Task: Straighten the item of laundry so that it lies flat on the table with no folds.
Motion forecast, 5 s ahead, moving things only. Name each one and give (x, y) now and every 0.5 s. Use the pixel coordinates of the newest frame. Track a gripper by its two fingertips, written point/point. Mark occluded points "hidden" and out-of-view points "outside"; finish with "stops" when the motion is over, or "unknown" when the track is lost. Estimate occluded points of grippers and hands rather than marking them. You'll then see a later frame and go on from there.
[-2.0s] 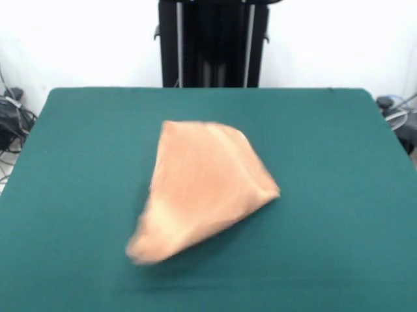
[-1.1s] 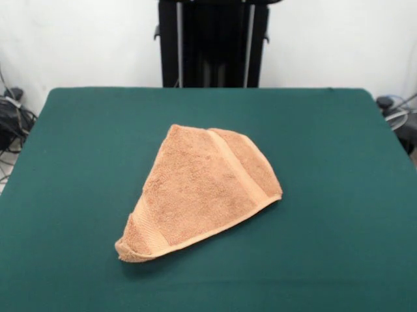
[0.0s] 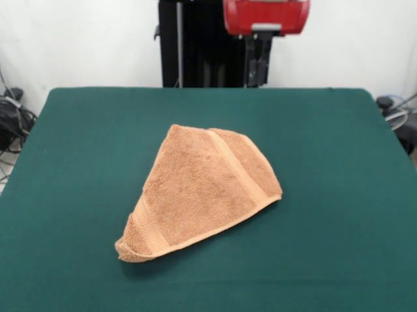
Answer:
gripper: (258, 85)/(258, 85) (247, 103)/(247, 103) (240, 113)/(239, 113) (251, 117)/(226, 117) (244, 118)/(220, 117) (247, 131)/(224, 131) (259, 141)/(237, 142) (260, 143)/(238, 143) (253, 153)/(231, 153) (247, 154)/(234, 154) (240, 155)/(240, 155)

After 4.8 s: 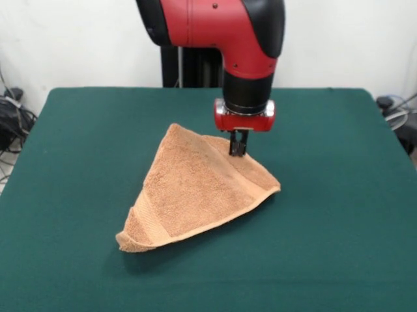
orange towel: (196, 187) (195, 188) (195, 188) (194, 188) (194, 188) (194, 188) (196, 185) (198, 183) (230, 174) (267, 164) (256, 161)
gripper: (238, 154)/(238, 154) (245, 155)/(242, 155) (255, 156)/(233, 156) (255, 162)/(234, 162) (236, 165)/(235, 165) (236, 165)/(236, 165) (243, 146)/(243, 146) (249, 134)/(249, 134) (298, 121)/(298, 121) (333, 118)/(333, 118) (316, 113)/(316, 113)

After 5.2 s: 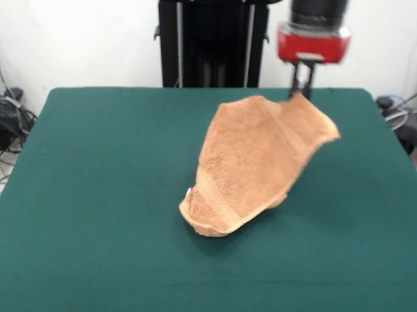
orange towel: (251, 160) (211, 135) (196, 133) (190, 133) (171, 122) (127, 118) (107, 150) (102, 157) stops
gripper: (304, 104)/(304, 104) (236, 44)/(236, 44) (191, 38)/(191, 38) (190, 40)/(190, 40) (163, 16)/(163, 16) (101, 13)/(101, 13) (101, 29)/(79, 26) (110, 37)/(87, 35) (122, 43)/(98, 41) (187, 54)/(161, 54) (213, 77)/(189, 79)

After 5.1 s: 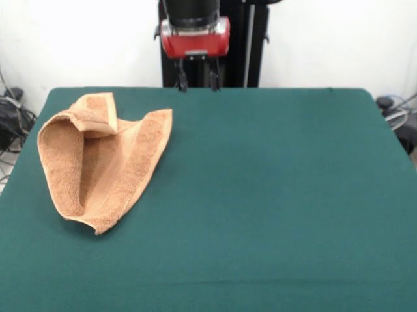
gripper: (214, 89)/(190, 90) (217, 108)/(196, 110) (210, 112)/(189, 114) (199, 111)/(179, 112) (193, 109)/(171, 109) (195, 117)/(174, 118) (205, 121)/(185, 122) (187, 115)/(166, 115) (162, 106)/(139, 106) (149, 101)/(126, 101) (146, 101)/(123, 101)

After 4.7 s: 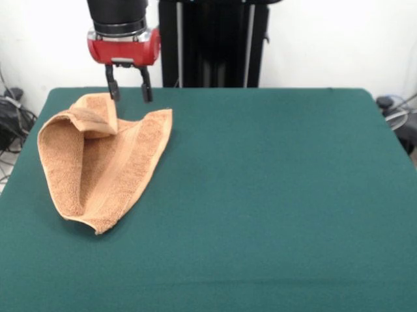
gripper: (146, 100)/(123, 100) (148, 102)/(125, 102) (163, 110)/(140, 110) (179, 117)/(156, 118) (197, 126)/(176, 129) (208, 128)/(188, 131) (188, 121)/(167, 123) (166, 116)/(144, 117) (180, 127)/(160, 128) (186, 128)/(166, 130) (184, 133)/(164, 135)

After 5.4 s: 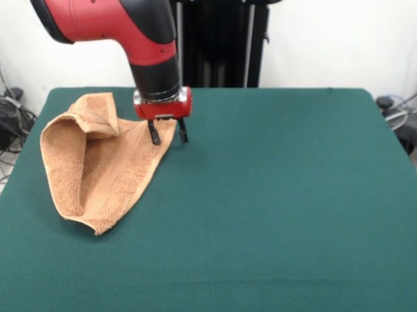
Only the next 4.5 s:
gripper: (183, 142)/(163, 143) (183, 142)/(163, 144) (183, 142)/(163, 144) (165, 144)/(165, 144) (171, 143)/(165, 143) (180, 141)/(160, 142) (179, 143)/(159, 144) (178, 143)/(159, 144) (160, 144)/(160, 144) (160, 144)/(160, 144)

